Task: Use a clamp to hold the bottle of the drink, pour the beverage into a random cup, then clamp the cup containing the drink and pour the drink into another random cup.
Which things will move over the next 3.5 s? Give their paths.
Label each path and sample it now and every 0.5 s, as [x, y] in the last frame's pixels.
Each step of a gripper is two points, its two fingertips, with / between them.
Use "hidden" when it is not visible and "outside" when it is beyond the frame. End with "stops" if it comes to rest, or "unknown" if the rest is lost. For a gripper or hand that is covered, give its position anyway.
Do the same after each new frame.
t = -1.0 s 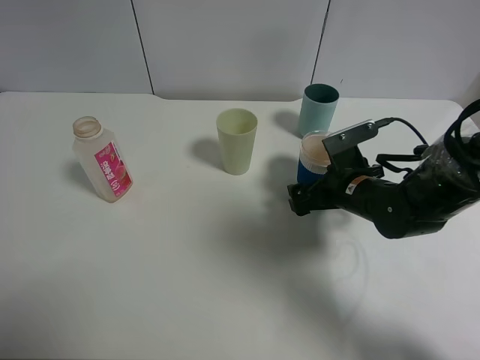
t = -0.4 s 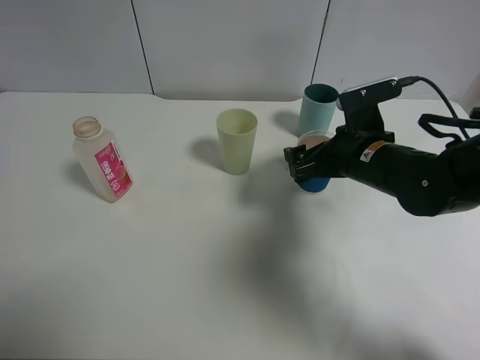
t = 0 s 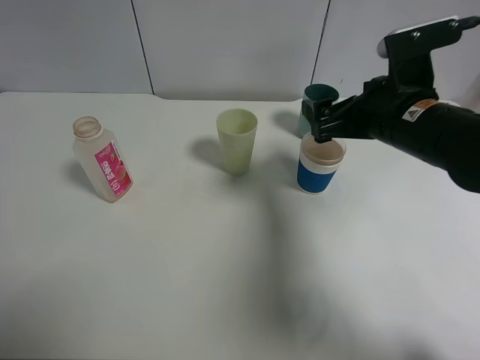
black robot gripper: [317, 138]/[306, 110] [402, 96]/[391, 66] outside outside outside outside outside outside

